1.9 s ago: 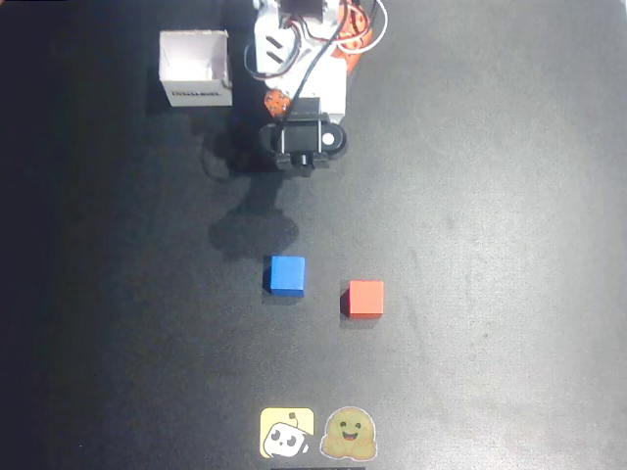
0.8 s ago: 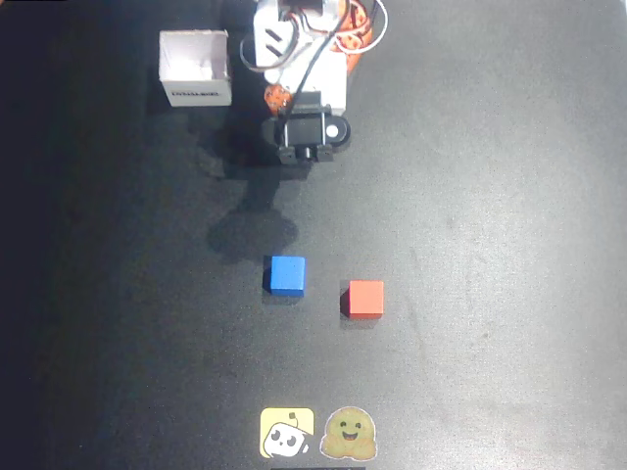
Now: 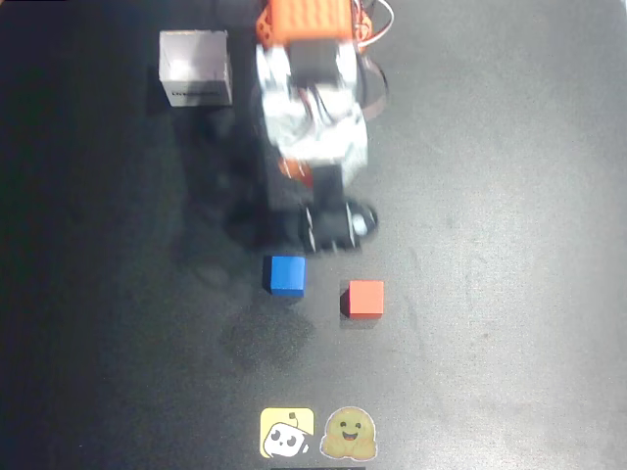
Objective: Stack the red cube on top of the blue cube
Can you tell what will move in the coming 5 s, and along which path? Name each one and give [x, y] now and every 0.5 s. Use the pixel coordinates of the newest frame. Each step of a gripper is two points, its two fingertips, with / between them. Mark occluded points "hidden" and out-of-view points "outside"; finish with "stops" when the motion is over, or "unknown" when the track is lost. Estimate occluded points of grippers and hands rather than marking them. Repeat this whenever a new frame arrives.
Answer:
red cube: [366, 299] [366, 299] [366, 299] [366, 299] [366, 299] [369, 299] [357, 281] [322, 253] [296, 244] [291, 232] [290, 240]
robot gripper: [321, 205]/[333, 203] [349, 250]/[368, 247] [336, 276]/[385, 271] [342, 296]/[398, 291] [342, 302]/[396, 298] [351, 304]/[390, 302] [340, 285]/[375, 286] [305, 257]/[340, 261] [279, 247]/[314, 252] [275, 236]/[309, 240] [274, 244]/[308, 248]

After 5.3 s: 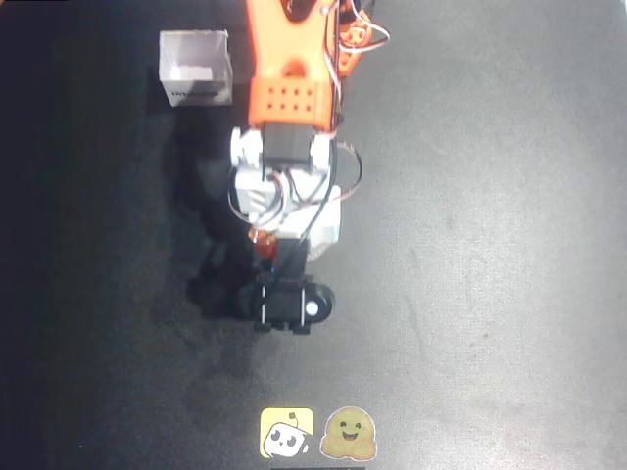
red cube: [289, 251] [288, 262] [285, 267] stops
robot gripper: [272, 256]/[307, 258] [271, 267]/[306, 269] [267, 270]/[303, 274] [265, 270]/[302, 274] [262, 269]/[303, 271] [254, 265]/[306, 264] [255, 253]/[310, 249] [288, 205]/[314, 204] [309, 180]/[317, 180] [307, 175]/[315, 175] [304, 161]/[312, 161]

